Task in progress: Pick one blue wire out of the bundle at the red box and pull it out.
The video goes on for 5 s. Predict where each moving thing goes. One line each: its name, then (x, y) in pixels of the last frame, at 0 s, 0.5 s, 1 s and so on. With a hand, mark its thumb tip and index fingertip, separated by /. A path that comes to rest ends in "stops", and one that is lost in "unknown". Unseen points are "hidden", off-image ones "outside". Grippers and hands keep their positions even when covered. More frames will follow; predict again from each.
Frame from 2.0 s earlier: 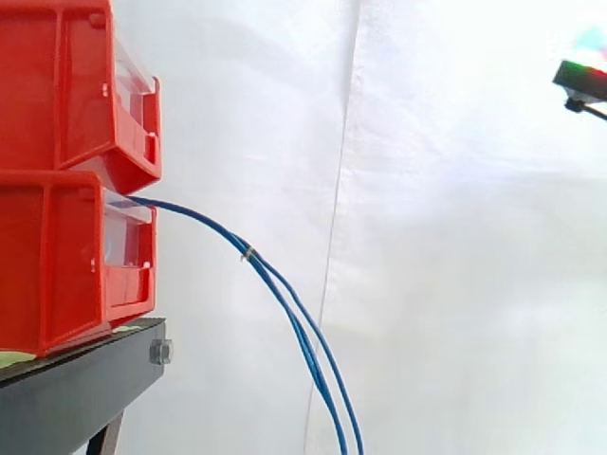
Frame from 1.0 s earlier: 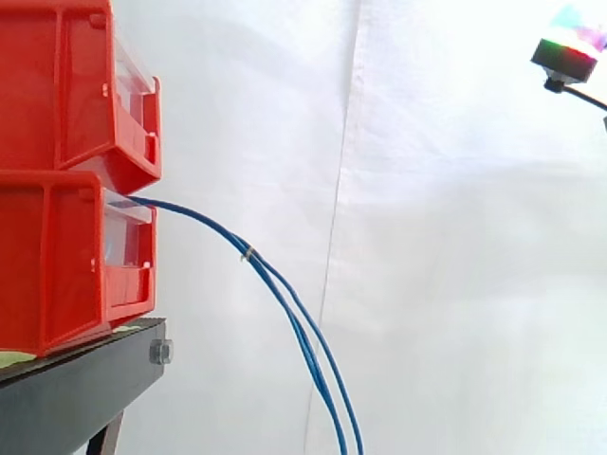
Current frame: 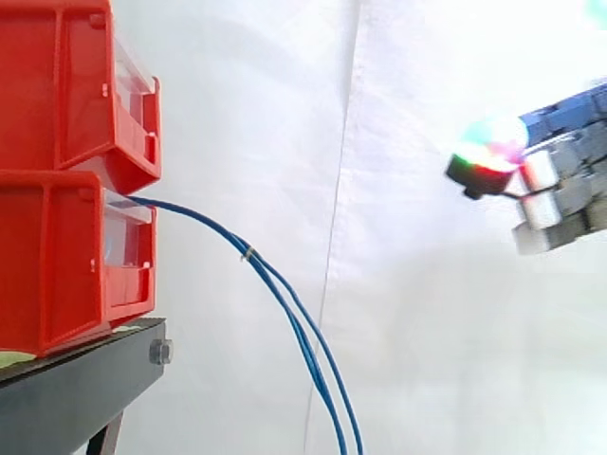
five-fingered robot hand: (594, 11)/(485, 145) (533, 15)/(415, 147) (405, 73)/(302, 196) (384, 112)/(280, 229) (373, 182)/(271, 297) (369, 232)/(254, 337) (362, 238)/(247, 331) (333, 241)/(231, 322) (303, 227)/(216, 290) (288, 246)/(212, 276) (292, 260)/(225, 276)

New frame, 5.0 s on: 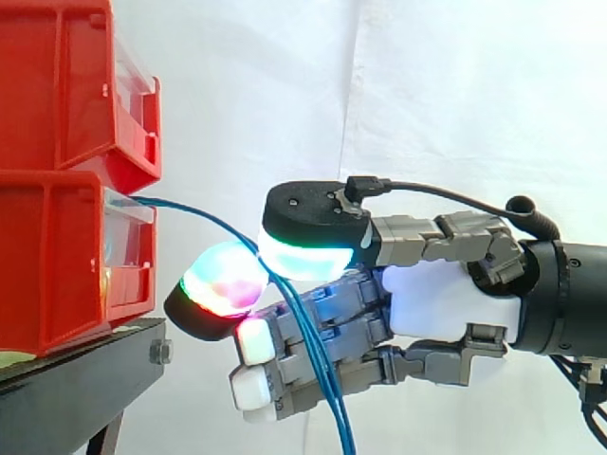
bundle of blue wires: (281, 283) (335, 252) (396, 210) (414, 180) (431, 150) (442, 136) (438, 136) (437, 140) (435, 140) (426, 138) (416, 142)
five-fingered robot hand: (292, 260)/(225, 276) (353, 231)/(284, 252) (427, 194)/(359, 224) (457, 163)/(386, 197) (487, 131)/(412, 171) (476, 117)/(431, 158) (461, 108)/(432, 156) (445, 112)/(430, 161) (450, 118)/(422, 158) (439, 119)/(408, 157) (423, 117)/(395, 161)

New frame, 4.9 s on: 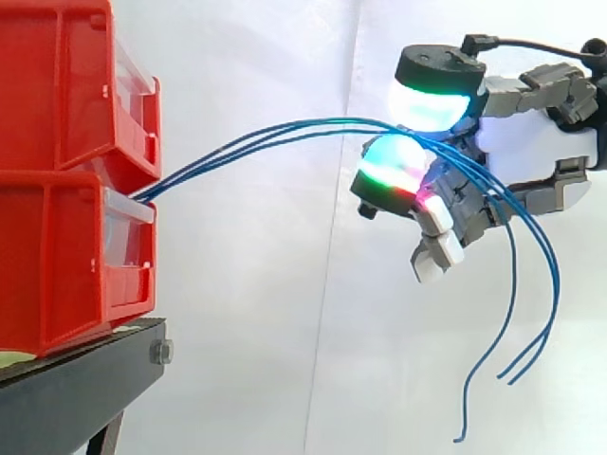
bundle of blue wires: (417, 140) (410, 149) (401, 153) (397, 163) (408, 156) (420, 153) (428, 152) stops
five-fingered robot hand: (422, 112)/(396, 159) (425, 138)/(393, 167) (422, 149)/(388, 173) (418, 165)/(385, 184) (430, 154)/(396, 178) (449, 140)/(411, 176) (461, 129)/(419, 175) (450, 124)/(419, 175) (453, 120)/(419, 174) (452, 120)/(419, 172) (452, 135)/(419, 171)

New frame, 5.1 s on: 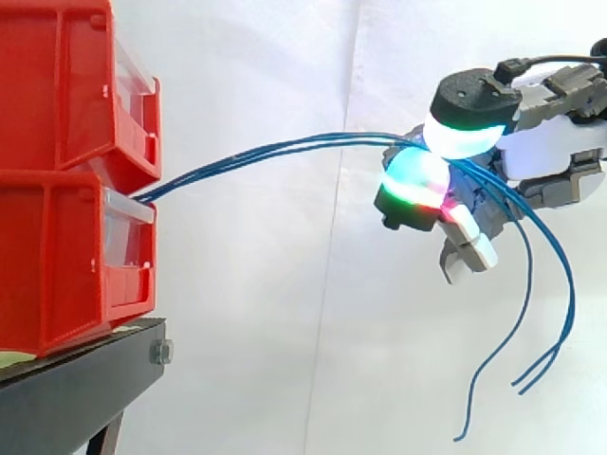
bundle of blue wires: (424, 149) (425, 146) (427, 141) (429, 136) (431, 131) (430, 130) (434, 131) (432, 131) (436, 128) stops
five-fingered robot hand: (455, 139)/(419, 172) (453, 123)/(418, 170) (453, 116)/(417, 164) (453, 111)/(416, 158) (455, 108)/(416, 153) (474, 136)/(417, 152) (458, 114)/(419, 152) (467, 126)/(421, 153) (455, 102)/(422, 151) (456, 108)/(425, 152) (460, 112)/(425, 152)

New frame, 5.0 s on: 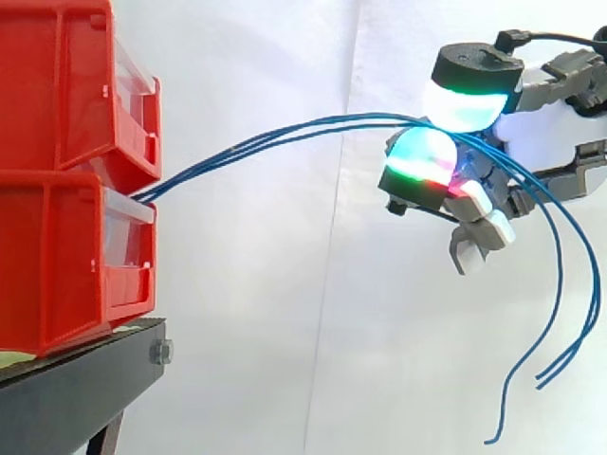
bundle of blue wires: (437, 130) (438, 130) (445, 135) (443, 127) (441, 119) (449, 115) (452, 104) (452, 89) (456, 76) (458, 64) (457, 60)
five-fingered robot hand: (458, 111)/(425, 152) (483, 127)/(428, 154) (495, 126)/(435, 159) (498, 126)/(440, 154) (502, 126)/(444, 148) (506, 99)/(446, 141) (491, 93)/(449, 131) (502, 80)/(452, 116) (506, 58)/(454, 102) (498, 48)/(456, 90) (499, 45)/(455, 87)

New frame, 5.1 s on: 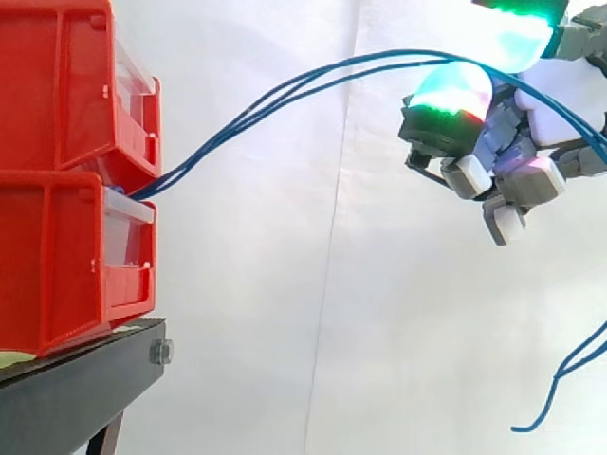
bundle of blue wires: (456, 60) (456, 65) (456, 66) (457, 67) (459, 68) (461, 68) (464, 67) (470, 68) (474, 73) (477, 74) (479, 75)
five-fingered robot hand: (499, 45)/(455, 86) (509, 56)/(460, 95) (535, 68)/(462, 96) (538, 70)/(465, 98) (535, 69)/(470, 99) (535, 69)/(475, 101) (549, 70)/(482, 101) (565, 70)/(486, 100) (576, 81)/(492, 104) (551, 67)/(494, 105) (531, 54)/(495, 105)

